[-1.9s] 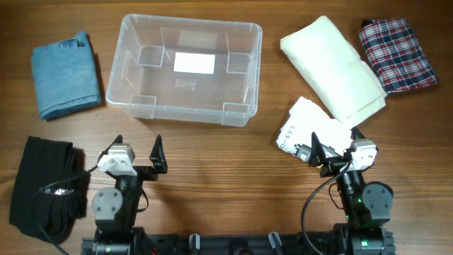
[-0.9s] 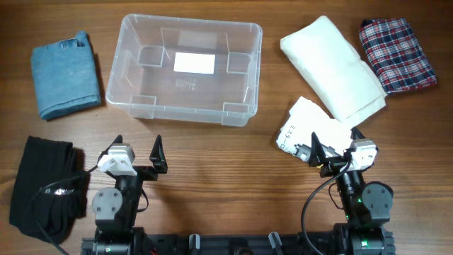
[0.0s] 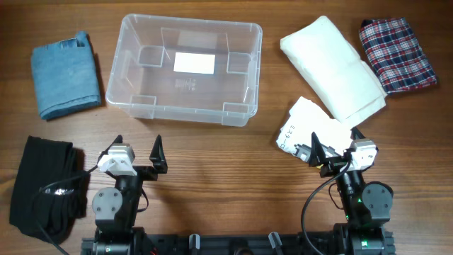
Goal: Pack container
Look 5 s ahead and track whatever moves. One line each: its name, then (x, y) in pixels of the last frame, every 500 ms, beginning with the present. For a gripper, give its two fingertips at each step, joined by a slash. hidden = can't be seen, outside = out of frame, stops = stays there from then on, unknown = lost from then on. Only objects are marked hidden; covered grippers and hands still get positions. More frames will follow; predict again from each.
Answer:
robot's left gripper: (122, 136)/(158, 136) (122, 136)/(158, 136) (122, 136)/(158, 136) (131, 135)/(166, 138) stops
robot's right gripper: (315, 133)/(352, 129) (315, 133)/(352, 129) (315, 133)/(352, 129) (310, 133)/(343, 125) (317, 82)/(356, 75) (317, 51)/(356, 45) (315, 64)/(349, 51) (303, 81)/(331, 72) (305, 81)/(332, 71) (308, 78)/(330, 68) (310, 79)/(328, 71)

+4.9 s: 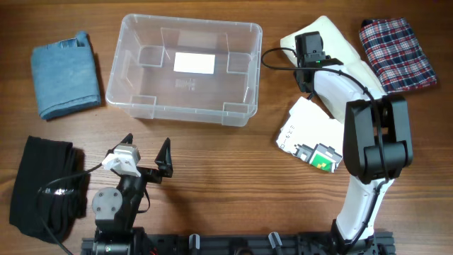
folded cream cloth: (334, 72) (328, 67) (321, 62) (288, 56) (237, 50) (185, 44) (196, 73) (197, 77) stops
robot's right gripper: (310, 79)/(328, 71) (312, 79)/(324, 73) (317, 73)/(320, 72) (327, 29)/(331, 28) (242, 22)/(245, 20) (195, 43)/(197, 40) (196, 68)/(197, 65) (197, 74)/(208, 47) (211, 76)/(228, 61) (289, 72)/(321, 68) (336, 67)/(369, 66)

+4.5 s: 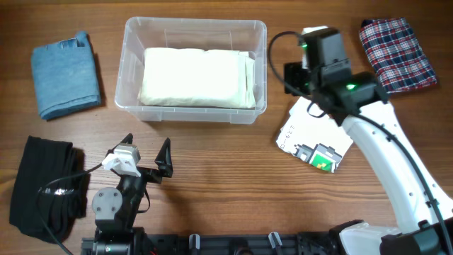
folded plaid cloth: (397, 55) (397, 55) (397, 55) (397, 55) (397, 55) (393, 55) (371, 53) (349, 37) (289, 13) (223, 21) (179, 46)
robot's right gripper: (289, 72)/(321, 68) (336, 67)/(369, 66) (392, 51)/(427, 52) (374, 60)/(408, 56) (366, 64)/(397, 61) (374, 67)/(387, 65) (364, 56)/(365, 55) (351, 53)/(352, 52) (324, 5)/(326, 5) (226, 36)/(227, 34) (212, 31)/(214, 29)

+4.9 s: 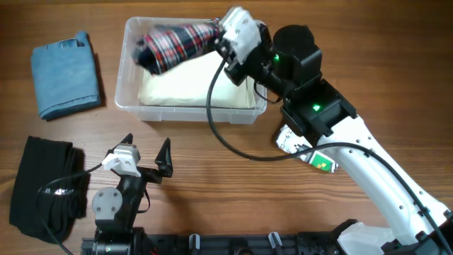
folded plaid cloth: (180, 45) (175, 48) (170, 51) (174, 52) (178, 51) (188, 52) (202, 53) (215, 48) (226, 34) (246, 33) (253, 32)
robot's right gripper: (211, 34)/(213, 32) (194, 41)/(195, 41) (164, 42)/(165, 42) (172, 49)/(173, 49) (175, 45)/(175, 45) (185, 55)/(186, 56) (220, 50)/(220, 50) (237, 47)/(238, 47) (247, 18)/(249, 18) (250, 35)/(252, 34) (270, 21)/(271, 21)

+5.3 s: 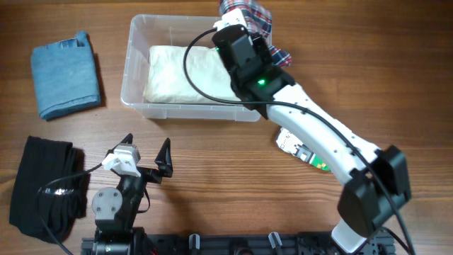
folded plaid cloth: (255, 34) (216, 64) stops
robot's right gripper: (244, 41)/(246, 40) (187, 59)/(212, 44) (212, 38)/(212, 38) (222, 49)/(222, 49) (221, 55)/(222, 55) (285, 45)/(306, 43) (319, 94)/(352, 103) (314, 122)/(343, 138) (332, 126)/(359, 149) (321, 140)/(345, 163) (324, 145)/(338, 158)

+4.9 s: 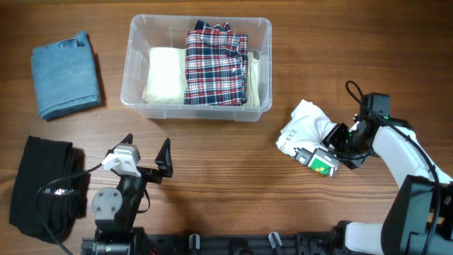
white printed t-shirt: (311, 138) (319, 118) (299, 102) (264, 88) (228, 73) (224, 72) stops
robot's left gripper: (132, 135)/(167, 139) (132, 135)/(167, 139) (132, 135)/(167, 139) (132, 135)/(167, 139) (132, 135)/(167, 139) (132, 135)/(167, 139) (132, 135)/(167, 139) (132, 135)/(167, 139) (132, 135)/(167, 139) (132, 135)/(167, 139) (113, 127)/(152, 127)
robot's right gripper: (324, 145)/(339, 159) (335, 141)/(339, 144) (322, 45)/(326, 47) (233, 51)/(238, 51) (227, 72)/(253, 72) (234, 51)/(257, 47) (214, 83)/(226, 80) (221, 54)/(239, 49) (360, 32)/(399, 45) (366, 33)/(405, 47) (366, 33)/(405, 47)

